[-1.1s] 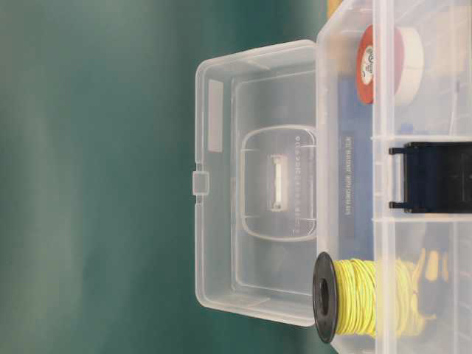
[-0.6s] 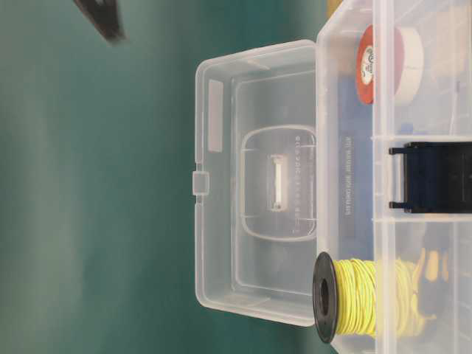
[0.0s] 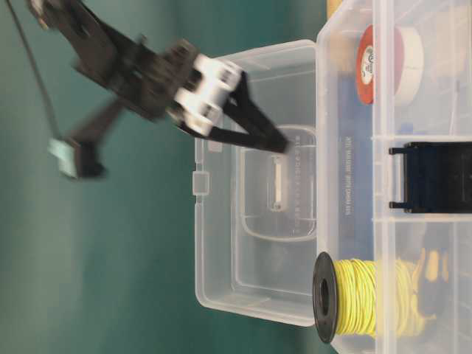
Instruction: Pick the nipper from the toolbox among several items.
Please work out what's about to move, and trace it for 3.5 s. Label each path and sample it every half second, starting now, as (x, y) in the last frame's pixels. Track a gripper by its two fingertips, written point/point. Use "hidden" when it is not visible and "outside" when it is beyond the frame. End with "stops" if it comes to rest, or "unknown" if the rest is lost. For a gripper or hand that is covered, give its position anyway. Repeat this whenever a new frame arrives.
blue-handled pliers: (417, 202) (417, 202) (400, 202) (314, 196) (293, 186) (383, 184) hidden hidden
black robot gripper: (287, 145)/(282, 149) (385, 161)/(377, 164) (398, 170)/(389, 172) (308, 165)/(300, 167) (283, 154)/(269, 158) (389, 148)/(364, 157) (434, 143)/(398, 154) (471, 139)/(424, 151)

